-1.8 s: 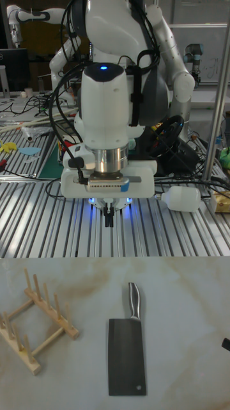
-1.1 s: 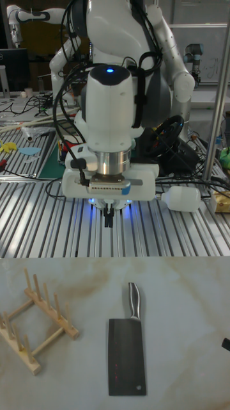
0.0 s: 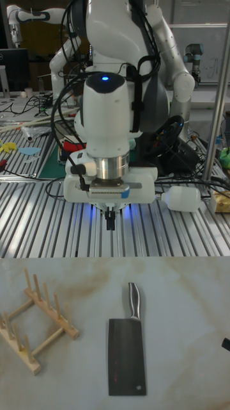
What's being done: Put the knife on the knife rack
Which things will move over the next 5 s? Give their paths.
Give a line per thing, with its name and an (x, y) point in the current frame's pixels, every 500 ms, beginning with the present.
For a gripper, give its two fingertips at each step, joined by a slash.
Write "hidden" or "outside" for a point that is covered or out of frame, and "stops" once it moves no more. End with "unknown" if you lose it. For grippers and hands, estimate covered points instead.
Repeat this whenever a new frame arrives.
robot gripper: (109, 230)/(113, 230) (109, 231)/(113, 231) (109, 239)/(113, 239) (109, 247)/(113, 247) (109, 252)/(113, 253) (109, 253)/(113, 253) (111, 256)/(115, 256) (116, 265)/(120, 265) (121, 274)/(126, 274) (125, 286)/(129, 286) (126, 290)/(130, 290)

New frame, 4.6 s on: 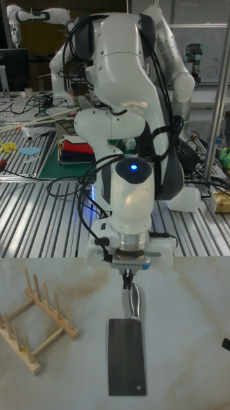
robot gripper: (125, 289)/(129, 289) (126, 290)/(130, 291) (131, 302)/(135, 302) (133, 307)/(137, 308) (134, 311)/(138, 311) (134, 314)/(139, 314) (132, 315)/(141, 315) (130, 315)/(143, 315) (127, 314)/(146, 316) (120, 314)/(153, 316) (119, 314)/(155, 316)

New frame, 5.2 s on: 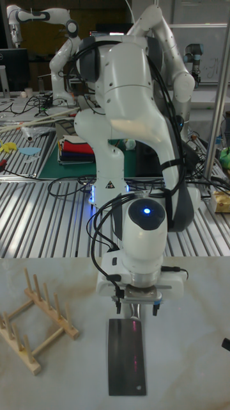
robot gripper: (119, 313)/(155, 316) (118, 314)/(154, 316) (118, 315)/(153, 316) (117, 315)/(153, 317) (117, 316)/(153, 317) (117, 316)/(153, 317) (118, 316)/(153, 317) (121, 316)/(149, 317) (126, 316)/(145, 317) (130, 316)/(141, 317) (128, 315)/(140, 316)

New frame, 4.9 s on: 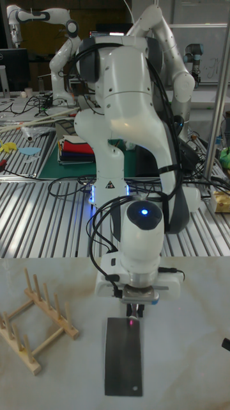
steel cleaver knife: (125, 345) (118, 341) (112, 337) (105, 333) (92, 326) (78, 318) (65, 309) (61, 306) (58, 303) (58, 302) (60, 303)
robot gripper: (129, 316)/(140, 317) (126, 311)/(138, 313) (124, 306)/(135, 309) (121, 301)/(133, 304) (112, 294)/(124, 299) (102, 287)/(114, 293) (92, 282)/(103, 289) (91, 282)/(101, 288) stops

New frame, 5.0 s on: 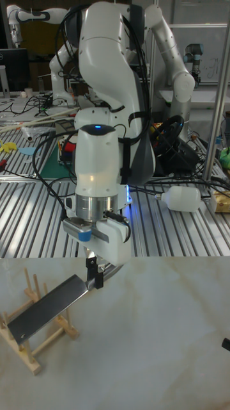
steel cleaver knife: (60, 303) (60, 303) (60, 303) (60, 304) (60, 307) (61, 308) (60, 311) (59, 313) (58, 314) (56, 315) (55, 315)
robot gripper: (91, 283)/(100, 288) (91, 284)/(99, 288) (91, 284)/(99, 288) (90, 285)/(98, 289) (90, 285)/(98, 290) (90, 286)/(99, 290) (90, 287)/(98, 291) (89, 288)/(97, 292) (87, 289)/(96, 292) (85, 289)/(94, 292) (84, 290)/(92, 293)

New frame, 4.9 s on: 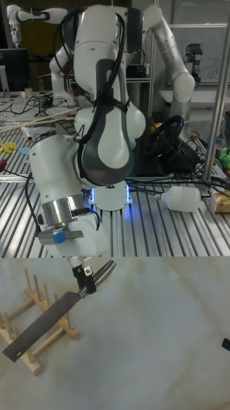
steel cleaver knife: (55, 315) (55, 314) (55, 313) (55, 313) (56, 313) (57, 313) (59, 314) (59, 314) (59, 314) (59, 314) (61, 315)
wooden peg rack: (37, 324) (37, 324) (37, 324) (37, 324) (37, 326) (37, 328) (38, 330) (38, 330) stops

